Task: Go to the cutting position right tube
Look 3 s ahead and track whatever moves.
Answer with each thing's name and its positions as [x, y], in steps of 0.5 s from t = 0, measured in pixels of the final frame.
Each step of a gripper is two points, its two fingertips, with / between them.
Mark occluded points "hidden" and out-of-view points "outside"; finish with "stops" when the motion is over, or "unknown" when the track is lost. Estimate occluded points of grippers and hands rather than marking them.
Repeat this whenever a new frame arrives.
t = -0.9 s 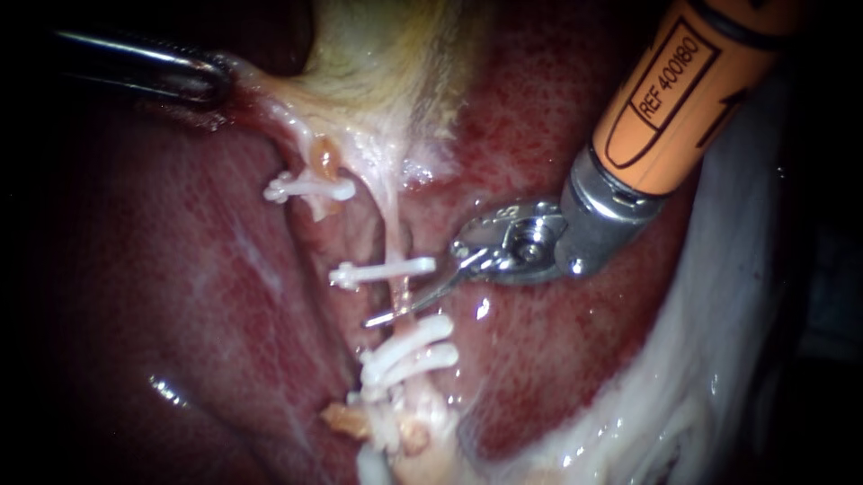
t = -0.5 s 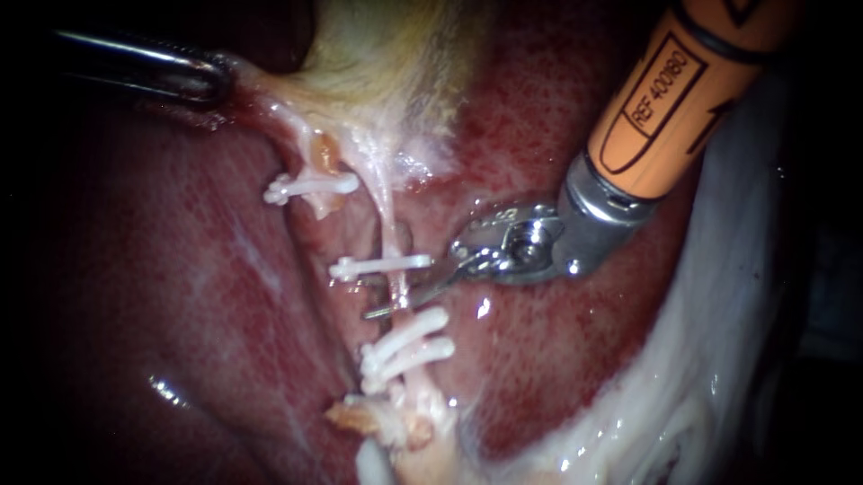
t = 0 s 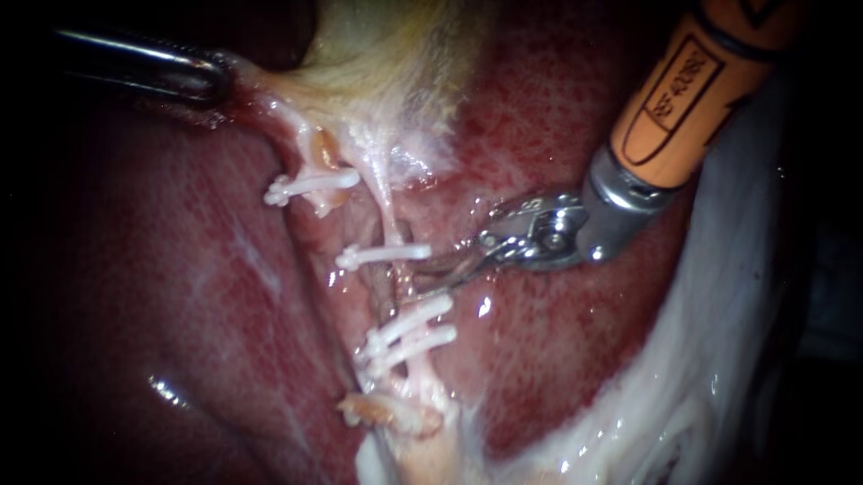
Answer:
thin pink tube with white clips: [402, 284] [396, 282] [395, 282] [388, 284] [380, 286] [384, 290] [387, 294]
right gripper: [401, 303]/[398, 265] [427, 298]/[413, 251] [379, 318]/[376, 272] [360, 338]/[340, 291] [317, 337]/[302, 290] [309, 338]/[295, 288] [303, 339]/[290, 287]

